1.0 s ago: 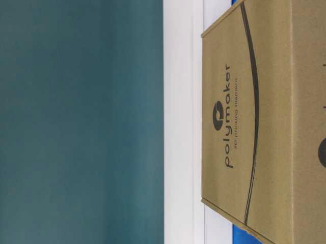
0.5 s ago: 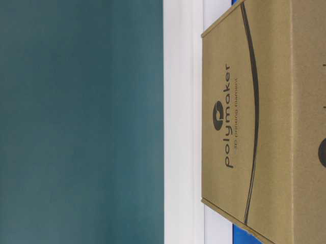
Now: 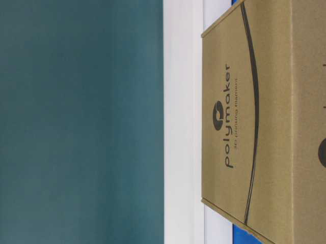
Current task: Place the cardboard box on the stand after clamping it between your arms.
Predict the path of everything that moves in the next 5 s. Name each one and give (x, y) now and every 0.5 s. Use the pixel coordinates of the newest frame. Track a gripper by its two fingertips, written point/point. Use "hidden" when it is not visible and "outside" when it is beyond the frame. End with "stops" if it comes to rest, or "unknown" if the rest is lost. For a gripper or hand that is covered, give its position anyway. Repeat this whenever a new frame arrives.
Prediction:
brown cardboard box: (285, 120) (285, 120) (285, 120) (285, 120) (286, 120) (283, 120) (219, 118) (162, 118) (151, 119) (148, 115) (143, 111)
left gripper: outside outside outside (260, 232)/(262, 234) (255, 222)/(259, 226) (252, 220)/(257, 225) (180, 223)/(186, 229) (123, 227)/(129, 234) (119, 225)/(125, 231) (127, 216)/(136, 231) (124, 202)/(138, 217)
right gripper: outside outside outside outside (255, 15)/(272, 2) (252, 16)/(271, 2) (196, 14)/(209, 1) (146, 12)/(155, 0) (137, 15)/(148, 0) (135, 25)/(152, 2) (136, 37)/(159, 9)

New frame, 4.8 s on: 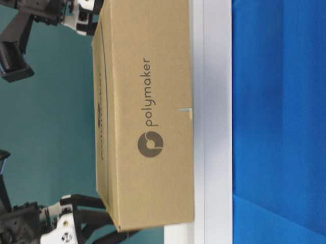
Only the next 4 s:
brown cardboard box: (144, 110) (142, 112) (143, 116) (145, 119) (149, 119) (155, 120) (160, 117) (163, 112) (165, 109)
left gripper: (128, 207)/(143, 227) (117, 195)/(131, 202) (130, 192)/(139, 197) (138, 191)/(145, 194) (139, 191)/(145, 194) (139, 189)/(144, 193) (143, 188)/(149, 191) (144, 188)/(148, 191) (142, 190)/(144, 192)
right gripper: (132, 33)/(155, 6) (141, 42)/(165, 15) (136, 52)/(153, 33) (136, 58)/(147, 45) (143, 57)/(156, 45) (153, 55)/(168, 44) (158, 55)/(171, 42) (158, 46)/(169, 36) (158, 38)/(167, 30)

